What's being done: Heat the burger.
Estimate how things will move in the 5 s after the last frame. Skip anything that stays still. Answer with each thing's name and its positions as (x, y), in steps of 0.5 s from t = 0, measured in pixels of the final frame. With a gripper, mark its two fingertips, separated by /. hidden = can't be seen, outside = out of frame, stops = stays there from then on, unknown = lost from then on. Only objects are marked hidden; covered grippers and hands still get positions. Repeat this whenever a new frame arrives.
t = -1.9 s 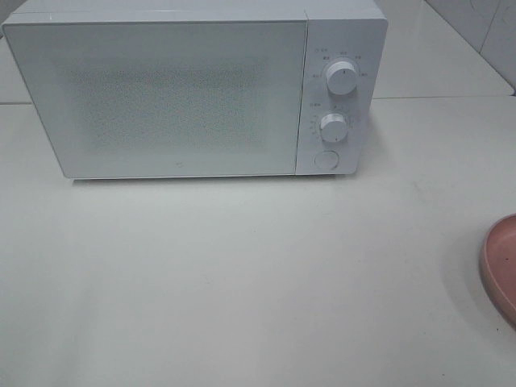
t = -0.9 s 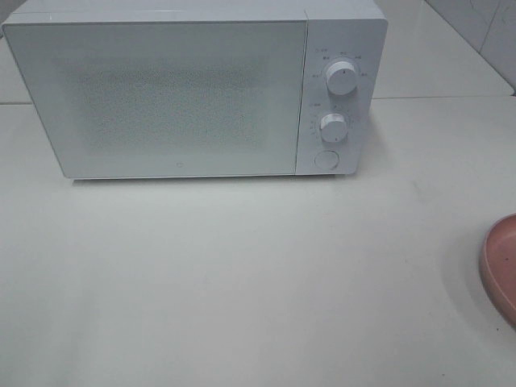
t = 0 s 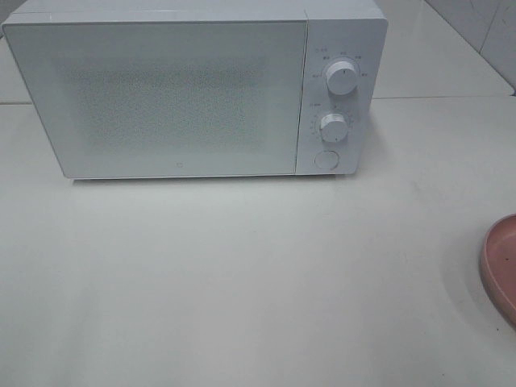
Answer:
black robot gripper: outside outside (493, 95)/(500, 95) (459, 101)/(466, 101) (421, 110)/(429, 111) (377, 138)/(385, 140) (352, 153)/(360, 155) (360, 148)/(366, 152) (372, 161)/(375, 168) (370, 179)/(372, 187) (362, 189)/(364, 198)

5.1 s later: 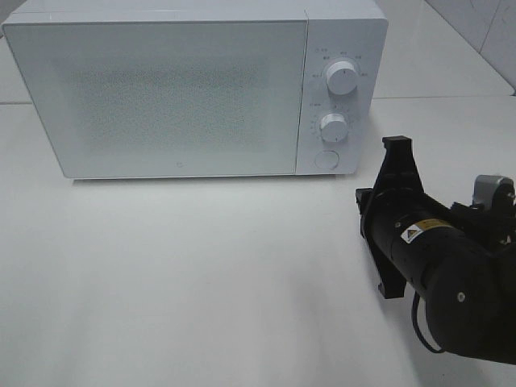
white microwave door: (165, 100) (165, 100) (165, 100) (165, 100) (165, 100) (165, 100) (165, 100) (165, 100) (158, 115) (149, 134) (116, 164)
black robot gripper: (360, 191)/(362, 199) (343, 176)/(344, 183) (329, 164)/(330, 170) (324, 159)/(325, 166) (325, 158)/(325, 165) (325, 157)/(326, 164) (323, 154)/(324, 160) stops

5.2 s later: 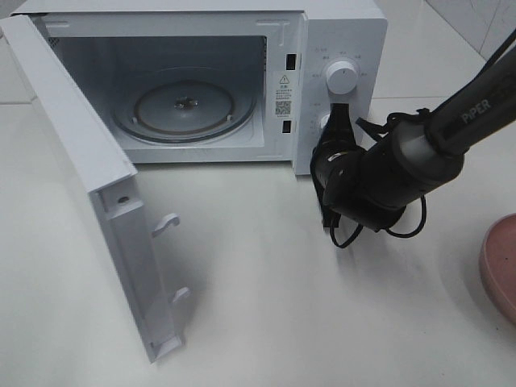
white microwave door: (97, 179) (56, 200) stops
black robot gripper: (321, 153)/(322, 160) (323, 148)/(324, 155) (330, 159)/(332, 165) (343, 187)/(356, 191) (357, 215)/(381, 216) (382, 235)/(415, 233) (420, 244)/(455, 238) (458, 263)/(492, 256) (463, 274)/(495, 266) (459, 283)/(488, 274) (455, 292)/(482, 281)

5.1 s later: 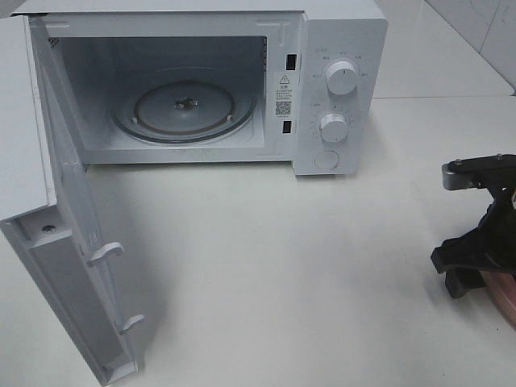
pink plate: (514, 276) (514, 276) (514, 275) hidden hidden hidden hidden hidden (514, 245) (512, 240) (508, 235)
black robot gripper: (455, 293)/(481, 283) (473, 302)/(493, 289) (489, 303)/(500, 293) (505, 299)/(510, 291) (514, 290)/(514, 282) (514, 278)/(514, 271) (514, 271)/(514, 264) (514, 265)/(514, 258) (514, 260)/(514, 250) (514, 249)/(514, 238) (514, 238)/(514, 226)

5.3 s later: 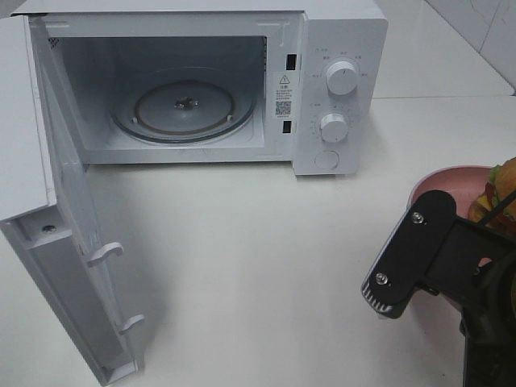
pink plate: (506, 232) (457, 231) (412, 212) (368, 211) (327, 220) (311, 207) (295, 212) (302, 206) (302, 202) (287, 198) (253, 196)
burger: (514, 206) (472, 198) (424, 175) (368, 167) (320, 171) (302, 157) (285, 165) (290, 161) (289, 158) (278, 156) (244, 156)
black robot gripper: (514, 231)/(514, 219) (500, 212)/(503, 199) (468, 193)/(469, 179) (412, 189)/(411, 176) (374, 198)/(373, 185) (363, 177)/(360, 164) (356, 177)/(354, 165) (365, 170)/(363, 159) (366, 167)/(364, 156) (347, 168)/(344, 157) (306, 166)/(303, 155)

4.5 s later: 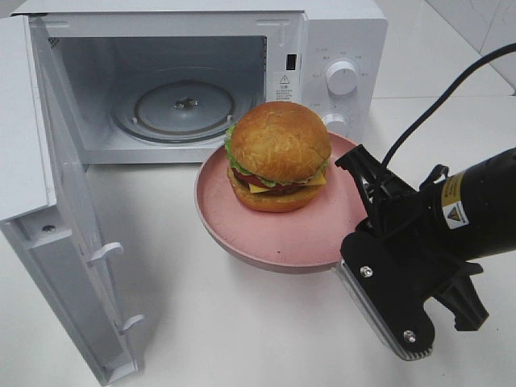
pink plate: (287, 198) (253, 196) (231, 177) (218, 170) (203, 158) (189, 143) (182, 133) (189, 129) (177, 114) (183, 106) (192, 102)
burger: (278, 156) (244, 156) (224, 138) (212, 133) (200, 123) (188, 109) (182, 99) (189, 98) (179, 81) (185, 74) (194, 71)
black robot gripper: (347, 168)/(344, 157) (306, 166)/(303, 155) (275, 145)/(272, 135) (258, 137)/(255, 126) (240, 127)/(237, 117) (221, 113)/(219, 103) (210, 102)/(207, 93) (210, 98)/(208, 89) (197, 83)/(195, 75) (198, 79)/(197, 71) (206, 77)/(205, 69)

